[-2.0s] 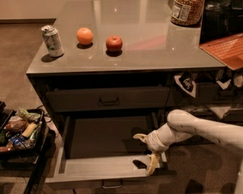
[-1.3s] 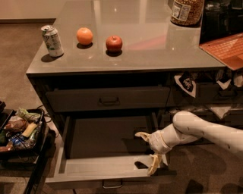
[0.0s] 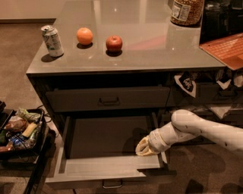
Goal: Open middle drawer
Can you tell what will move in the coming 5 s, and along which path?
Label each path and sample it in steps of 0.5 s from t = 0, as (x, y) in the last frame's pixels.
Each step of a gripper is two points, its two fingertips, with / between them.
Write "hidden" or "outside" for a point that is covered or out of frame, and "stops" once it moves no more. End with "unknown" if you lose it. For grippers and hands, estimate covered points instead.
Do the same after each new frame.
robot gripper: (136, 151)/(137, 154) (136, 150)/(137, 153) (136, 151)/(137, 153) (135, 152)/(136, 155) (134, 154)/(135, 157) (134, 154)/(135, 157) (133, 156)/(134, 160) (133, 160)/(134, 164) (132, 164)/(133, 168) stops

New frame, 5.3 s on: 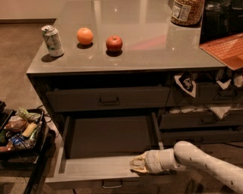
gray drawer with metal handle: (111, 150) (111, 150) (111, 150) (111, 150) (111, 150) (111, 153) (111, 157) (111, 160) (111, 161) stops
robot gripper: (130, 163)/(131, 167) (131, 161)/(132, 165) (134, 156)/(136, 160) (135, 159)/(137, 163) (136, 160)/(137, 164) (136, 166)/(137, 171) (137, 172)/(138, 177) (138, 177)/(140, 182) (138, 175)/(140, 180) (139, 171)/(140, 175) (139, 166)/(140, 170)

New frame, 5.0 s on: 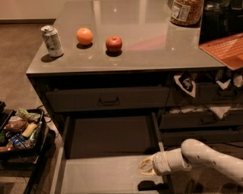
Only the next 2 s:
robot gripper: (139, 166)/(140, 170) (151, 167)/(151, 171) (162, 168)/(163, 172) (166, 169)/(166, 172) (166, 169)/(166, 172)

